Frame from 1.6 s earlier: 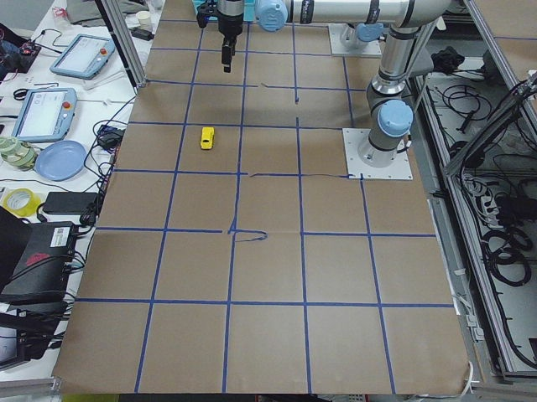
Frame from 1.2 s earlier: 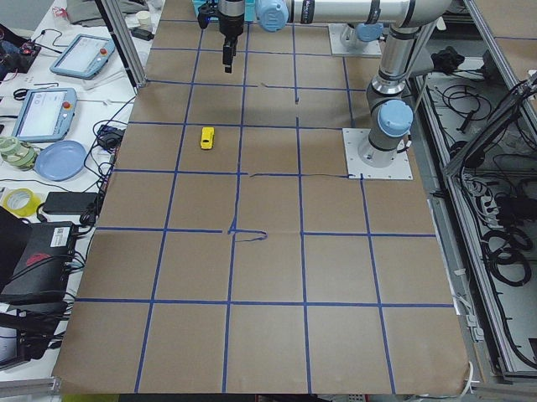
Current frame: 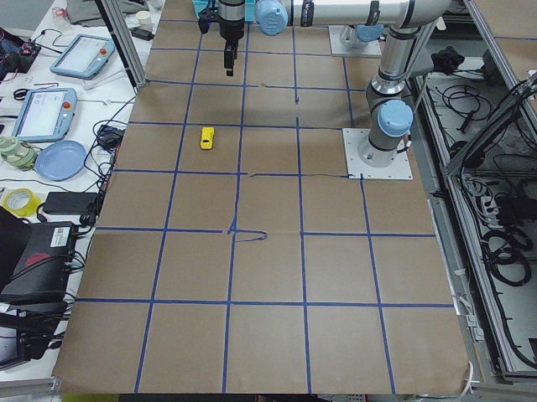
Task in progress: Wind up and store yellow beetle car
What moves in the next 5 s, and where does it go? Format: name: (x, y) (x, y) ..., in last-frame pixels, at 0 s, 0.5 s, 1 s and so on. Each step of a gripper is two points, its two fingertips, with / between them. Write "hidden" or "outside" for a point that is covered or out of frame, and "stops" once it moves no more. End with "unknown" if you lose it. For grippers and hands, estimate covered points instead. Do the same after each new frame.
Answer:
yellow beetle toy car: (207, 137) (207, 137) (207, 137) (207, 137) (207, 137) (207, 137) (207, 137) (207, 137) (207, 137) (208, 134) (208, 126)
robot's left gripper: (230, 76)/(234, 60) (231, 77)/(234, 61) (231, 77)/(234, 61) (228, 82)/(227, 66) (225, 95)/(209, 82) (219, 113)/(197, 107) (214, 123)/(192, 121) (213, 131)/(192, 130) (218, 136)/(197, 135) (213, 137)/(200, 136) (210, 135)/(200, 134)

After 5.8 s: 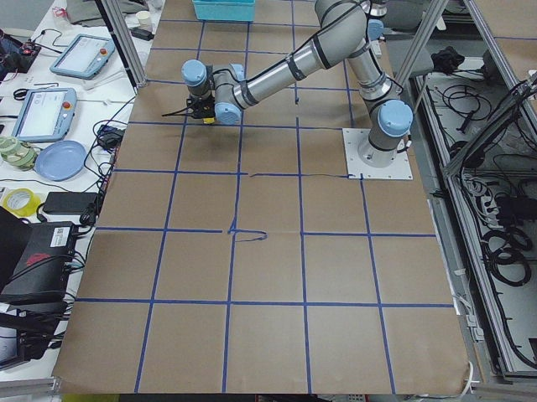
yellow beetle toy car: (210, 114) (209, 122) (206, 135) (204, 147) (203, 154) (207, 138) (211, 121) (228, 60) (237, 29) stops
robot's left gripper: (213, 110)/(203, 111) (214, 119)/(204, 119) (211, 131)/(201, 131) (208, 145)/(198, 144) (208, 161)/(198, 159) (203, 164)/(188, 161) (200, 158)/(178, 150) (206, 144)/(189, 129) (210, 114)/(200, 98) (212, 90)/(208, 71) (222, 83)/(222, 63)
robot's right gripper: outside outside outside outside outside outside outside outside outside (254, 3)/outside (240, 14)/(222, 14)

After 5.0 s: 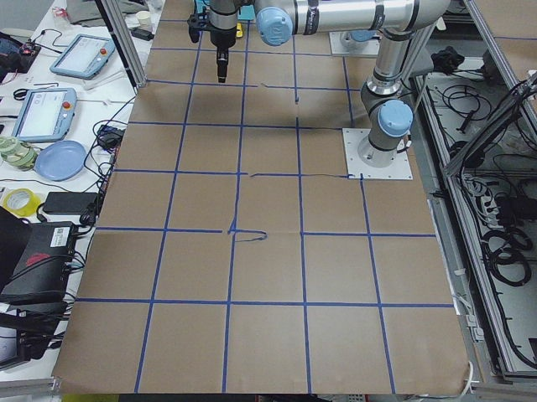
robot's left gripper: (223, 83)/(223, 63) (228, 79)/(230, 60) (231, 78)/(234, 59) (234, 79)/(237, 60) stops
robot's right gripper: (239, 14)/(221, 14) (239, 16)/(222, 18) (241, 21)/(225, 25) (244, 25)/(229, 29) (240, 25)/(232, 28) (229, 3)/(221, 4) outside outside (234, 2)/(227, 3) outside outside

